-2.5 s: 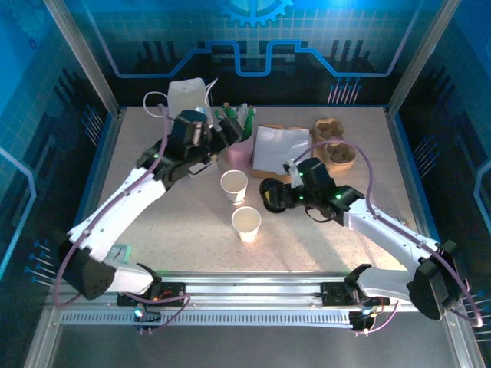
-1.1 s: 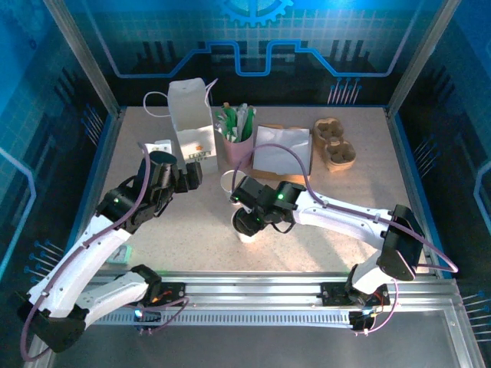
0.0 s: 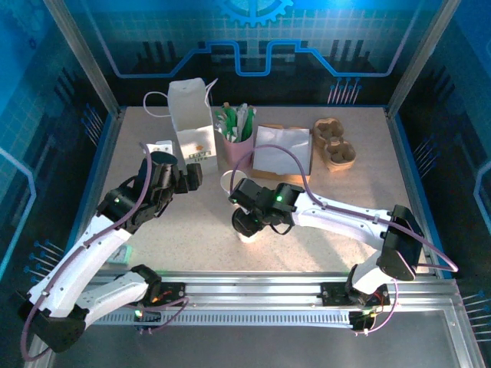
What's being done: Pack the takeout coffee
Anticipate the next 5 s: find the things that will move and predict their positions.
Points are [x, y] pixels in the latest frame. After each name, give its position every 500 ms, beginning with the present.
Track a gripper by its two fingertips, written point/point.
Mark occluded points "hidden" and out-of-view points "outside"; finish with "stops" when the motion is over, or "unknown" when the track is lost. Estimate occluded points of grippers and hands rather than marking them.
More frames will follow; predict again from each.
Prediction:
black cup lid: [245, 222] [245, 223] [244, 223] [243, 223] [248, 220] [279, 199] [315, 183] [326, 182] stops
white paper cup: [246, 224] [246, 224] [245, 225] [244, 225] [249, 224] [279, 205] [314, 190] [325, 190] stops
robot's left gripper: [162, 170]/[193, 168] [162, 170]/[194, 168] [162, 171]/[194, 168] [162, 171]/[194, 169] [162, 171]/[194, 169] [162, 171]/[194, 169] [164, 172]/[196, 170] [166, 173]/[198, 172] [166, 174]/[198, 173] [165, 168]/[197, 168] [150, 178]/[183, 176]
robot's right gripper: [244, 225]/[256, 214] [245, 227]/[256, 215] [243, 226]/[255, 215] [243, 227]/[255, 216] [242, 225]/[254, 215] [269, 207]/[283, 199] [317, 186]/[333, 184] [321, 185]/[337, 185] [318, 184]/[339, 185] [303, 173]/[328, 171] [267, 200]/[290, 191]

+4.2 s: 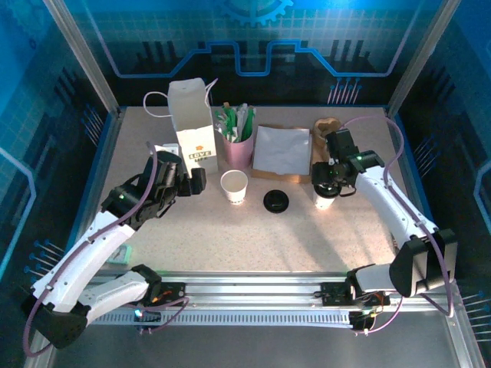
black cup lid: [275, 202] [275, 202] [275, 202] [275, 202] [276, 201] [276, 198] [261, 186] [240, 175] [237, 178] stops
robot's left gripper: [167, 174]/[198, 173] [156, 168]/[189, 168] [151, 175]/[183, 173] stops
robot's right gripper: [318, 177]/[341, 178] [276, 184]/[300, 177] [266, 205]/[288, 195] [268, 204]/[288, 195] [269, 202]/[287, 195] [270, 203]/[285, 196] [255, 182]/[272, 174] [228, 181]/[243, 172] stops

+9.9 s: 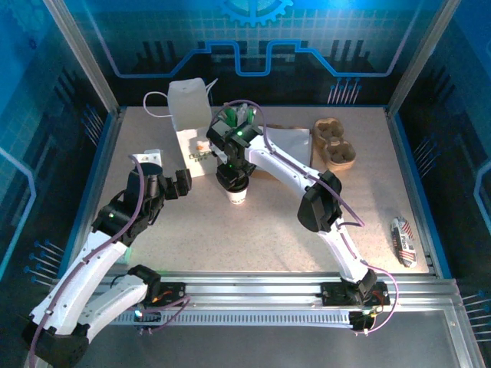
black cup lid: [236, 180] [236, 181] [241, 183] [274, 185] [293, 192] stops
white paper cup: [236, 188] [236, 188] [241, 190] [274, 192] [291, 198] stops
robot's right gripper: [229, 184]/[242, 174] [230, 185]/[243, 176] [234, 186]/[247, 176] [265, 190]/[279, 181] [286, 195]/[302, 188] [287, 194]/[307, 187] [288, 169]/[312, 162] [315, 139]/[337, 139] [326, 140]/[342, 141] stops

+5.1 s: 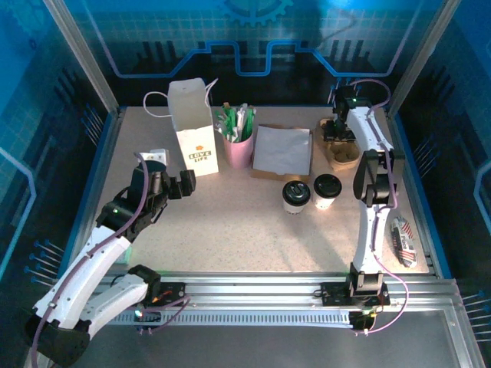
brown pulp cup carrier: [338, 142] [339, 142] [339, 142] [339, 142] [338, 141] [338, 141] [337, 130] [322, 118] [294, 117] [271, 134] [257, 145]
robot's left gripper: [157, 176]/[188, 173] [157, 176]/[187, 173] [157, 176]/[187, 173] [157, 176]/[187, 173] [157, 176]/[187, 173] [157, 175]/[187, 173] [156, 175]/[187, 173] [151, 173]/[182, 170] [124, 133]/[147, 120] [135, 123]/[148, 109] [150, 110]/[150, 110]
robot's right gripper: [329, 140]/[343, 141] [335, 133]/[348, 134] [333, 137]/[347, 138] [332, 140]/[344, 141] [333, 142]/[343, 142] [334, 141]/[341, 141] [335, 132]/[342, 133] [323, 113]/[331, 112] [289, 122]/[297, 120] [269, 139]/[278, 135] [257, 150]/[265, 145]

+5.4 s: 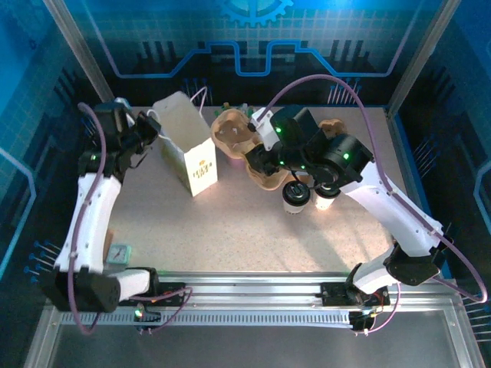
brown pulp cup carrier: [249, 149] [229, 162] [213, 166] [199, 161] [185, 155] [170, 149] [174, 151] [181, 161] [191, 169] [206, 175] [210, 179]
printed paper bag: [186, 143] [182, 167] [182, 176] [183, 178] [183, 178] [183, 178] [183, 178] [184, 181] [190, 185] [207, 192] [209, 194]
robot's left gripper: [156, 124]/[156, 124] [171, 168]/[171, 168] [162, 182]/[170, 171] [115, 171]/[135, 159] [105, 174]/[129, 163] [104, 177]/[129, 167] stops
robot's right gripper: [250, 155]/[258, 149] [231, 168]/[238, 161] [217, 173]/[224, 164] [194, 169]/[199, 161] [179, 160]/[183, 152] [173, 152]/[177, 145] [177, 154]/[181, 147] [184, 165]/[188, 159] [195, 177]/[198, 171] [209, 179]/[211, 172] [214, 183]/[217, 177]

